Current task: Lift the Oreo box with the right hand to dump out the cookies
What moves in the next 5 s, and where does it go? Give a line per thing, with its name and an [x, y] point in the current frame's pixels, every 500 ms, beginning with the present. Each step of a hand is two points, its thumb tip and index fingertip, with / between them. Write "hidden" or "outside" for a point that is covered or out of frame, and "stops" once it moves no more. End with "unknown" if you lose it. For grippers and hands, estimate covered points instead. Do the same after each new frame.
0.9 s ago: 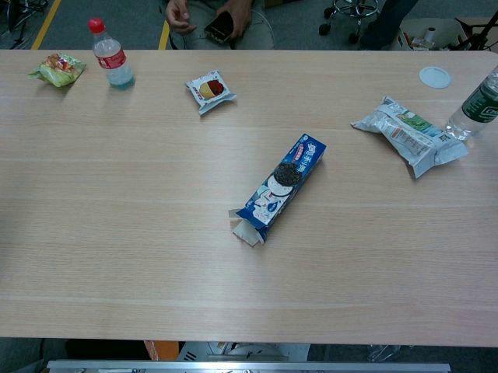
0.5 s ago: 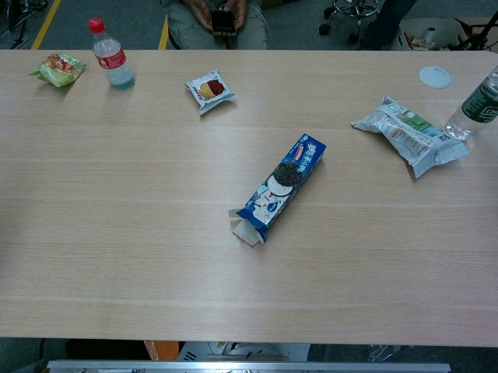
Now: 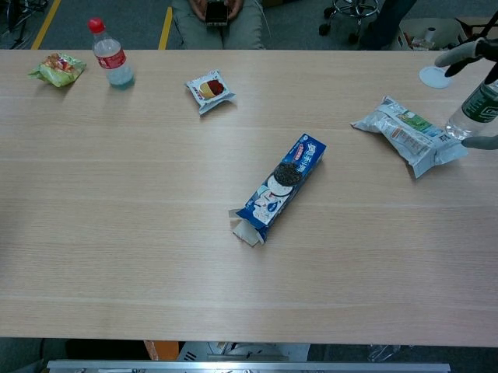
blue Oreo box: [282, 186] [282, 186] [282, 186] [282, 186] [283, 187] [298, 160] [332, 124] [354, 95] [350, 85] [341, 87] [345, 149]
dark blue cookie packet: hidden hidden hidden hidden hidden hidden [307, 189] [300, 196] [292, 198] stops
dark blue cookie packet: hidden hidden hidden hidden hidden hidden hidden [312, 155] [305, 152] [300, 151] [300, 151]
five-fingered robot hand: [462, 142]/[436, 63] [368, 150]/[314, 95] [340, 163]/[287, 119] [319, 174]/[268, 138] [314, 174]/[276, 148] [330, 144]/[302, 121] [368, 103]/[336, 81] [394, 73]/[361, 49] [392, 66]/[362, 38] [381, 75]/[356, 43] [383, 133]/[355, 104]

